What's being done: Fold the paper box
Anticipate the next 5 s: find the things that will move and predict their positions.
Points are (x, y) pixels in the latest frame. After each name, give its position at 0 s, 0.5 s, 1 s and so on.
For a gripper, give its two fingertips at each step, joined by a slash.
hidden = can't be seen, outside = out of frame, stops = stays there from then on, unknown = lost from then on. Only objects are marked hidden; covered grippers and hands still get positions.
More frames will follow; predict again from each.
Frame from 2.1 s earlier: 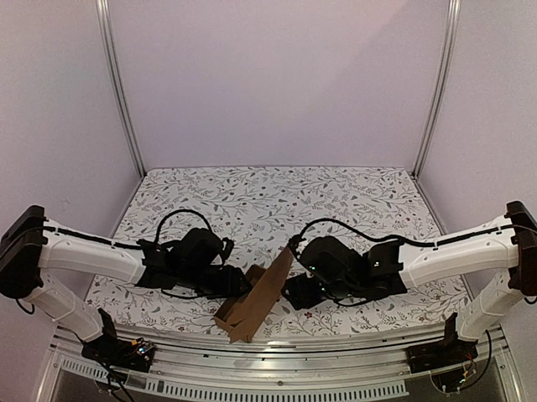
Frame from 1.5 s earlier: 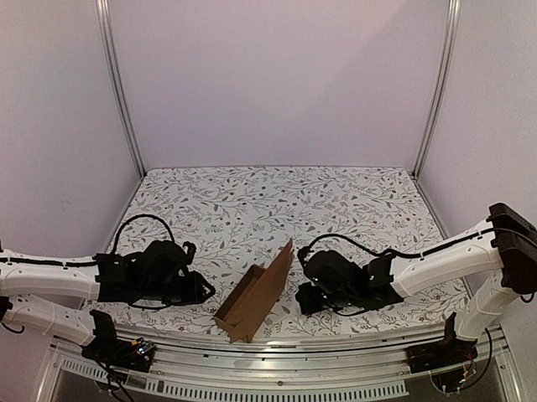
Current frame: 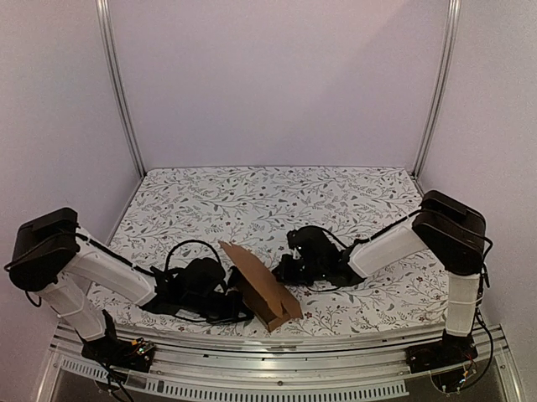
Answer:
brown cardboard box: (263, 289) (279, 275) (279, 275) stops
robot's left gripper: (252, 316)/(252, 316) (265, 310)/(265, 310) (244, 310)/(244, 310) (213, 284)/(213, 284) (235, 271)/(235, 271) (240, 268)/(240, 268) (241, 278)/(241, 278) (242, 292)/(243, 292) (213, 282)/(213, 282) (196, 248)/(205, 248) (188, 245)/(208, 248)
robot's right gripper: (274, 273)/(274, 273) (296, 265)/(296, 265) (318, 244)/(318, 244) (347, 281)/(347, 281) (326, 308)/(326, 308) (303, 304)/(303, 304) (309, 297)/(309, 297) (316, 285)/(316, 285) (343, 279)/(343, 279) (344, 240)/(355, 238) (334, 262)/(350, 248)

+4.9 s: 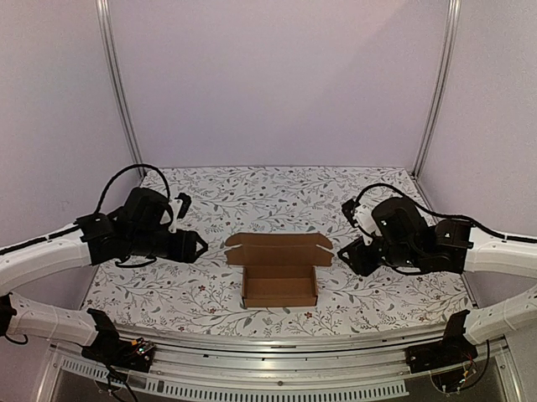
brown cardboard box: (279, 271) (279, 271) (279, 271) (278, 270) (278, 270) (277, 275) (276, 278) (274, 280) (272, 281) (271, 276) (270, 275)
robot's left gripper: (187, 244)/(206, 247) (188, 246)/(210, 250) (187, 247)/(208, 251) (186, 247)/(208, 250) (192, 246)/(213, 250) (205, 244)/(224, 251) (211, 248)/(226, 260) (218, 250)/(228, 262) (224, 258)/(226, 260) (227, 258)/(227, 259) (228, 264)/(229, 265)
robot's right gripper: (339, 254)/(353, 245) (327, 258)/(341, 244) (323, 264)/(332, 254) (326, 260)/(330, 256) (327, 259)/(327, 259) (327, 266)/(327, 266) (331, 272)/(331, 271) (329, 276)/(329, 276) (329, 276)/(330, 276) (327, 273)/(327, 273) (318, 269)/(318, 269)

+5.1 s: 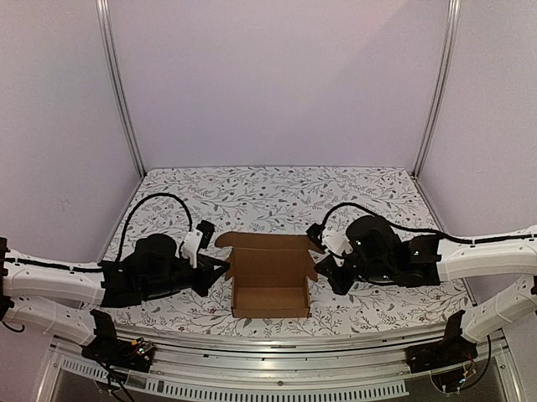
brown cardboard box: (270, 276) (272, 278) (272, 281) (273, 287) (275, 293) (284, 297) (288, 295) (293, 294) stops
robot's left gripper: (229, 266)/(229, 266) (236, 272)/(236, 272) (236, 276)/(237, 276) (239, 281)/(240, 282) (243, 290)/(243, 291) (248, 295)/(249, 295) (248, 293)/(249, 293) (253, 288)/(254, 288) (258, 285)/(259, 285) (254, 284)/(264, 289) (242, 286)/(261, 296)
robot's right gripper: (315, 269)/(315, 269) (310, 271)/(310, 271) (307, 274)/(307, 274) (306, 281)/(306, 281) (310, 287)/(310, 287) (305, 289)/(319, 281) (322, 285)/(338, 273) (334, 250)/(346, 240) (302, 244)/(307, 241) (292, 257)/(294, 255) (288, 264)/(288, 264)

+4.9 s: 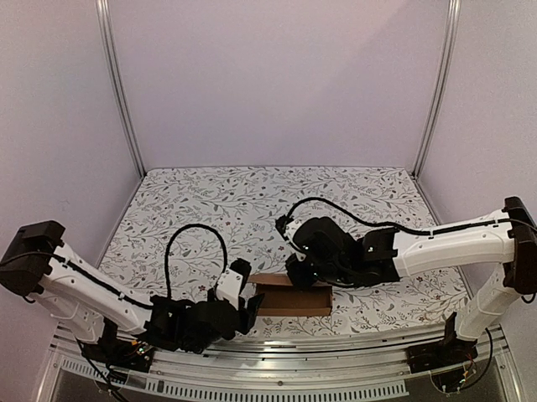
brown cardboard box: (294, 294) (294, 293) (294, 298) (299, 299) (302, 299) (302, 299) (303, 302) stops
robot's left gripper: (244, 286)/(263, 295) (232, 288)/(248, 298) (230, 279)/(246, 289) (259, 286)/(274, 296) (271, 289)/(284, 299) (271, 286)/(284, 295) (270, 288)/(283, 297) (271, 290)/(283, 298) (269, 290)/(282, 298) (247, 265)/(265, 274) (246, 276)/(263, 282)
robot's right gripper: (288, 263)/(288, 262) (289, 273)/(289, 273) (287, 281)/(287, 281) (286, 282)/(286, 282) (296, 271)/(298, 270) (325, 286)/(326, 285) (331, 286)/(332, 286) (328, 301)/(329, 301) (324, 302)/(324, 302) (326, 296)/(338, 290) (340, 290)/(364, 283)

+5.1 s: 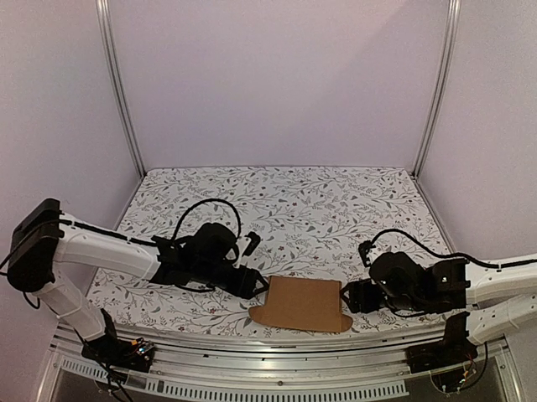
brown cardboard box: (302, 305) (302, 305) (296, 304) (284, 303) (280, 305) (280, 303) (282, 302) (282, 302) (282, 301) (282, 294) (278, 282)
robot's left gripper: (251, 281)/(267, 287) (257, 289)/(271, 292) (255, 291)/(267, 293) (242, 292)/(254, 293) (228, 295)/(242, 291) (238, 299)/(251, 288) (246, 300)/(254, 287) (249, 302)/(253, 294) (249, 302)/(253, 294) (249, 295)/(253, 286) (244, 273)/(249, 266)
robot's right gripper: (341, 293)/(364, 287) (332, 293)/(346, 293) (329, 292)/(336, 293) (320, 289)/(320, 289) (316, 289)/(316, 289) (317, 289)/(317, 289) (320, 289)/(320, 289) (320, 289)/(320, 289) (324, 291)/(338, 293) (333, 268)/(355, 257) (333, 267)/(353, 233)

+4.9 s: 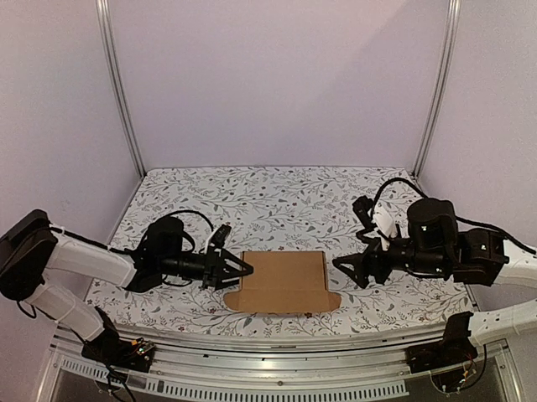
brown cardboard box: (283, 283) (266, 281) (249, 288) (241, 301) (239, 306) (240, 303) (244, 294) (256, 277) (269, 269) (269, 286) (269, 290)
robot's left gripper: (248, 277)/(252, 270) (230, 270)/(234, 263) (218, 273)/(216, 264) (212, 283)/(209, 275) (211, 286)/(208, 279) (212, 287)/(209, 279) (208, 281)/(204, 270) (175, 237)/(181, 238) (185, 241)/(195, 242) (200, 251)/(220, 261) (216, 256)/(224, 262)
robot's right gripper: (334, 262)/(356, 236) (336, 287)/(342, 237) (322, 308)/(312, 275) (300, 298)/(287, 276) (293, 299)/(282, 285) (292, 299)/(285, 289) (294, 296)/(289, 283) (307, 304)/(306, 281) (307, 298)/(310, 276) (306, 315)/(306, 297) (308, 318)/(307, 301)

